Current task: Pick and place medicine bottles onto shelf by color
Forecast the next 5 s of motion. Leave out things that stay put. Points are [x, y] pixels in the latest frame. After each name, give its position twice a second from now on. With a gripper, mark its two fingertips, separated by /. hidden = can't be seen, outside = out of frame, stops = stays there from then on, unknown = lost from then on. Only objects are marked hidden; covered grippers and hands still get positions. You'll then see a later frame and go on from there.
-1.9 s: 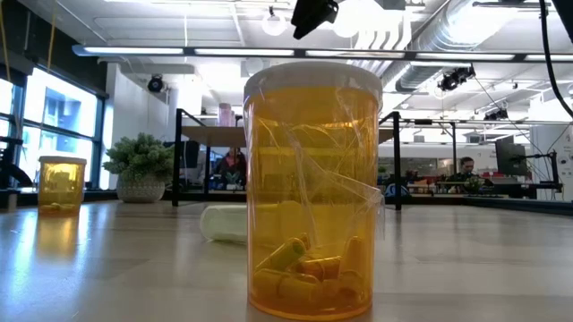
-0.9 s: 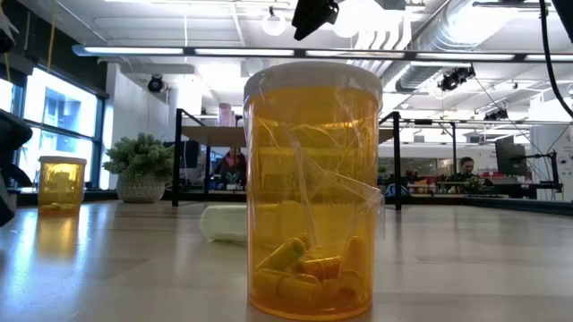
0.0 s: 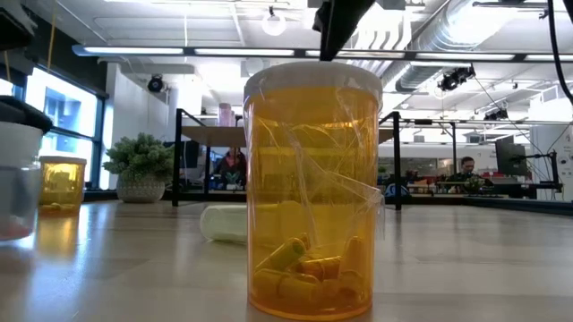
clear pill bottle with white cap: [5, 182] [76, 180] [112, 160] [133, 135] [180, 99] [224, 71] [233, 70] [239, 66] [254, 51] [258, 47] [259, 47]
robot's left gripper: [40, 212]/outside [114, 213]/[90, 219] [147, 191]/[120, 192] [151, 168]/[127, 171] [200, 120]/[190, 121] [240, 101]/[240, 95] [248, 102]/[247, 95] [250, 100]/[249, 92] [271, 77]/[274, 63] stops
robot's right gripper: [330, 55]/[324, 66] [349, 65]/[339, 79] [335, 68]/[325, 85] [293, 53]/[291, 78] outside outside outside/[261, 7] outside/[235, 21] [249, 8]/[240, 38] [248, 11]/[240, 34] [247, 14]/[242, 30]

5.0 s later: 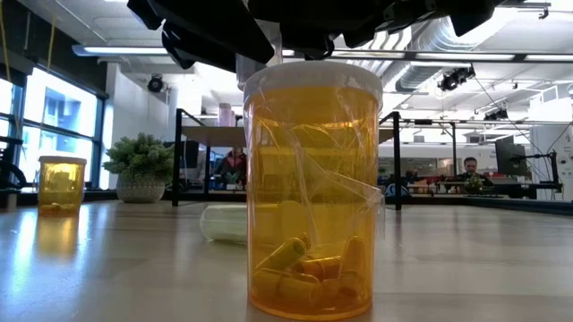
clear pill bottle with white cap: [259, 47] [259, 47] [262, 55] [284, 46] [313, 32] [346, 16] hidden [324, 55] hidden hidden hidden
robot's left gripper: [271, 77]/[275, 63] [271, 77]/[275, 63] [266, 91]/[272, 77] [243, 79]/[241, 58] [215, 50]/[203, 23] [201, 42]/[182, 13] [186, 2]/outside outside stops
robot's right gripper: [247, 14]/[242, 30] [247, 14]/[242, 30] [250, 26]/[244, 41] [275, 15]/[271, 30] [294, 1]/[291, 15] outside outside [328, 17]/[333, 25] [302, 87]/[308, 91] [296, 109]/[302, 112] [298, 111]/[304, 114]

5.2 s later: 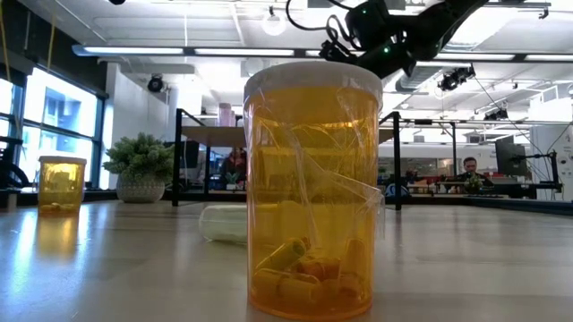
robot's right gripper: [298, 112]/[305, 114] [301, 115]/[309, 116] [301, 118]/[311, 119] [300, 119]/[311, 120] [308, 100]/[318, 103] [289, 75]/[298, 87] [282, 104]/[294, 112] [282, 95]/[293, 105] [314, 40]/[319, 57] outside outside

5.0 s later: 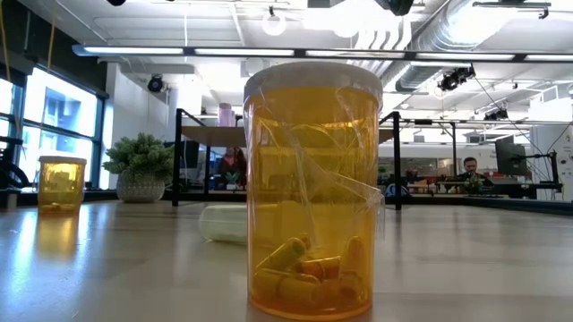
orange pill bottle with taped cap: [312, 190] [312, 190] [312, 190] [312, 190] [312, 190] [312, 190] [312, 190] [309, 93] [306, 16] hidden [357, 21]
robot's right gripper: outside outside outside/[286, 4] outside/[273, 58] [353, 17]/[265, 101] [338, 82]/[255, 139] [328, 97]/[261, 143] [316, 76]/[263, 121] outside outside [348, 21]/[361, 26]

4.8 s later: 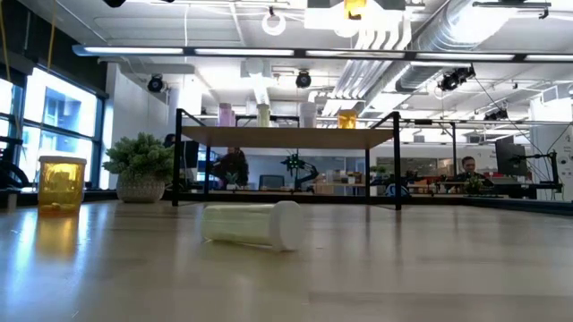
orange pill bottle with taped cap: [355, 2] [360, 50] [359, 71] [352, 88] [348, 104] [352, 111] stops
robot's right gripper: outside [349, 40]/[362, 46] [348, 66]/[361, 71] [342, 68]/[355, 73] [333, 102]/[345, 105] [343, 104]/[358, 108] [339, 110]/[354, 114] [339, 116]/[356, 120] [340, 103]/[359, 108] [357, 89]/[373, 98] [380, 100]/[385, 115]

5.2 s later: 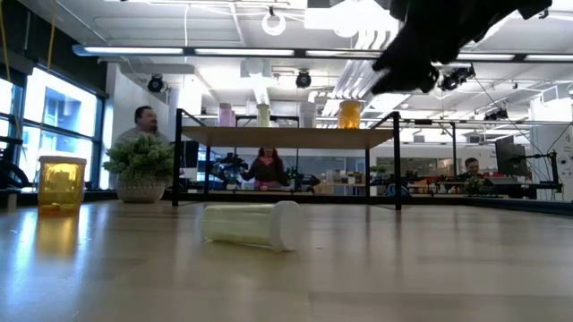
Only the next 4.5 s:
pale yellow pill bottle: [252, 224] [252, 224] [252, 224] [252, 224] [251, 225] [258, 223] [280, 216] [252, 113] [234, 60] [239, 41]
robot's left gripper: outside [173, 12]/outside [239, 83]/[199, 64] [250, 213]/[215, 230] [252, 238]/[219, 261] [244, 246]/[227, 255] [268, 239]/[255, 246] [255, 125]/[244, 115] [239, 93]/[230, 82] [248, 61]/[242, 49]
robot's right gripper: [372, 75]/[372, 96] [359, 18]/[356, 45] [363, 20]/[360, 48] [364, 24]/[361, 51] [365, 25]/[361, 52] [364, 25]/[361, 52] [368, 33]/[364, 59] [343, 23]/[341, 50] [295, 4]/[298, 30] [259, 4]/[260, 33]

